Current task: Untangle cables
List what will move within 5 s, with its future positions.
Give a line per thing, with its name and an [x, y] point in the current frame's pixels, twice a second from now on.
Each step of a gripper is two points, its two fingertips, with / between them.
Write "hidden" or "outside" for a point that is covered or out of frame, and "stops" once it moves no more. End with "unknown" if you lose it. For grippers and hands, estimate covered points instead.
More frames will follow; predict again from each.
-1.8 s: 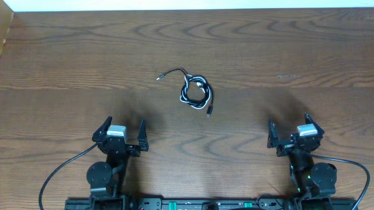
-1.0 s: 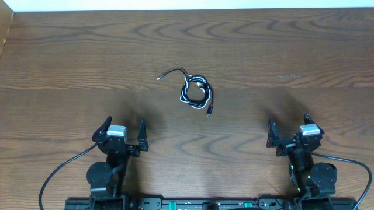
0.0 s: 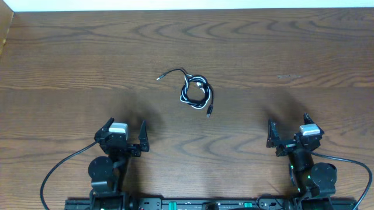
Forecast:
black cable: [193, 90] [193, 90] [193, 90] [193, 90] [193, 90] [193, 90] [193, 90] [193, 91] [201, 92] [208, 92] [210, 90]
white cable: [195, 92] [195, 92] [195, 92] [195, 92] [195, 92] [195, 92] [194, 92] [193, 94] [200, 91] [208, 88] [208, 86]
robot's left gripper: [115, 119]/[145, 122] [115, 118]/[145, 121] [114, 115]/[144, 117] [113, 85]/[146, 90] [157, 68]/[185, 77] [172, 70]/[190, 73] [181, 73]/[195, 74] [189, 78]/[190, 78] [196, 64]/[197, 64] [208, 66]/[209, 66] [213, 69]/[214, 69]
robot's right gripper: [270, 120]/[301, 115] [269, 120]/[301, 115] [271, 119]/[303, 114] [275, 103]/[310, 96] [264, 86]/[293, 81] [253, 94]/[276, 92] [253, 101]/[275, 100] [253, 100]/[276, 99] [252, 92]/[275, 92] [235, 88]/[255, 83] [222, 83]/[236, 75]

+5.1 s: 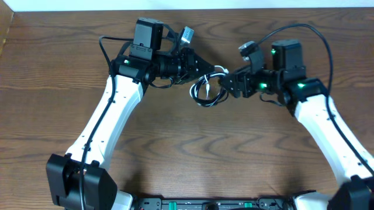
black cable: [210, 90] [221, 79] [233, 83] [241, 87] [241, 89] [246, 89] [258, 88] hidden hidden [231, 110] [231, 110]
white cable: [207, 86] [219, 72] [230, 77] [238, 82] [239, 85] [244, 83] [257, 84] [251, 89] [237, 100] [228, 106] [228, 106]
robot's left gripper: [213, 69]/[214, 69] [214, 60]/[215, 60] [216, 69]/[216, 69] [233, 83]/[234, 83] [230, 83]/[243, 83] [210, 84]/[230, 85] [172, 77]/[192, 78] [153, 75]/[173, 73] [153, 75]/[173, 73] [159, 76]/[178, 74] [199, 87]/[215, 89]
robot's right gripper: [219, 81]/[233, 74] [225, 79]/[226, 79] [243, 90]/[243, 90] [245, 90]/[245, 90] [242, 90]/[243, 91] [246, 90]/[246, 91] [271, 89]/[272, 89] [274, 85]/[275, 84] [226, 106]/[239, 97] [224, 94]/[241, 89] [249, 87]/[265, 88]

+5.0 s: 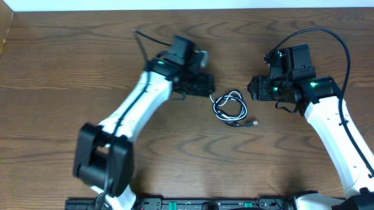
black cable: [231, 110] [231, 110] [233, 110] [231, 111] [226, 87] [226, 89] [228, 87] [228, 88] [230, 94] [225, 91] [217, 88]
white cable: [228, 106] [228, 106] [231, 106] [228, 107] [225, 88] [224, 89] [228, 88] [227, 86] [228, 93] [223, 90] [216, 89]
robot's left gripper: [199, 87]/[215, 89] [221, 91]/[234, 99] [224, 98]/[228, 101] [220, 102]/[221, 102] [215, 80]/[216, 80] [214, 82]/[215, 82] [221, 86]/[221, 86] [221, 92]/[222, 92] [221, 91]/[222, 91] [220, 88]/[220, 88] [219, 85]/[219, 85]
robot's right gripper: [249, 87]/[265, 88] [251, 91]/[268, 92] [254, 91]/[272, 92] [253, 91]/[271, 92] [243, 85]/[257, 85] [240, 85]/[254, 84] [237, 76]/[245, 75] [240, 60]/[240, 59] [245, 67]/[248, 66] [227, 82]/[234, 81] [216, 76]/[222, 78]

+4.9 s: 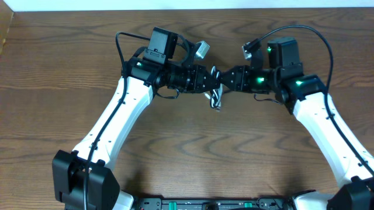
black cable: [217, 89] [219, 81] [223, 87] [227, 94] [231, 103] [238, 108] [242, 108] [240, 104] [239, 103] [238, 101] [228, 97]
white cable: [216, 90] [219, 83] [221, 88] [224, 92] [226, 101] [235, 109] [242, 110] [239, 105] [239, 104] [237, 102] [227, 97]
robot's left gripper: [219, 85]/[220, 85] [222, 77]/[222, 77] [225, 70]/[226, 70] [220, 75]/[220, 75] [198, 91]/[198, 91] [186, 97]/[193, 97] [192, 100]/[202, 101] [224, 105]/[232, 109] [241, 102]/[250, 109] [247, 104]/[250, 106] [238, 93]/[239, 93]
robot's right gripper: [218, 78]/[224, 80] [215, 70]/[221, 73] [211, 70]/[214, 72] [225, 80]/[225, 80] [248, 92]/[248, 92] [253, 98]/[253, 98] [252, 91]/[252, 91] [251, 90]/[251, 90] [248, 89]/[248, 89] [245, 87]/[245, 87] [253, 84]/[262, 89]

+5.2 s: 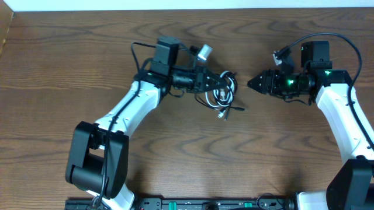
black cable: [223, 94] [225, 89] [224, 87] [220, 89] [211, 82] [220, 74] [219, 81] [220, 85] [218, 85] [218, 83] [227, 79]
white cable: [221, 94] [223, 88] [221, 86] [221, 89] [209, 83] [215, 74] [217, 80] [218, 84] [217, 84] [217, 84] [223, 80]
robot's left gripper: [226, 84]/[226, 84] [226, 72]/[226, 72] [226, 72]/[226, 71] [223, 71]/[224, 71] [208, 73]/[208, 72] [212, 66]/[212, 66] [213, 71]/[213, 71] [212, 73]/[213, 73] stops
robot's right gripper: [248, 84]/[258, 87] [235, 82]/[242, 84] [225, 80]/[229, 82] [235, 89]/[235, 89] [259, 81]/[259, 81] [249, 83]/[255, 83] [239, 75]/[249, 75] [237, 76]/[247, 74] [231, 83]/[238, 79] [230, 77]/[230, 77] [248, 72]/[248, 72]

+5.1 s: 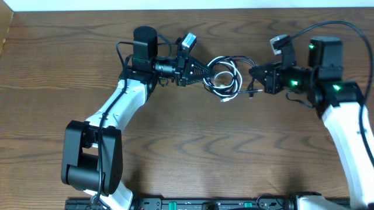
black cable: [229, 78] [230, 78] [230, 79] [224, 80] [216, 80] [211, 79] [205, 77] [203, 73] [204, 84] [200, 113] [203, 110]
white cable: [224, 79] [225, 79] [228, 82] [222, 84] [215, 85] [210, 84] [204, 82] [201, 78] [202, 86] [196, 109] [199, 111]
robot's left gripper: [214, 74]/[214, 74] [218, 77]/[218, 76] [222, 79]/[222, 79] [224, 70]/[224, 70] [224, 68]/[224, 67] [222, 65]/[222, 64] [220, 63]/[220, 62] [215, 58]/[215, 58] [209, 70]/[209, 70] [198, 105]/[221, 104] [180, 94]/[207, 97]
robot's right gripper: [250, 71]/[250, 71] [235, 64]/[235, 64] [240, 46]/[240, 46] [227, 49]/[227, 49] [220, 58]/[220, 58] [213, 61]/[213, 61] [206, 64]/[208, 64] [202, 70]/[206, 73] [228, 70]/[237, 75] [242, 81]/[254, 86] [243, 82]/[256, 86]

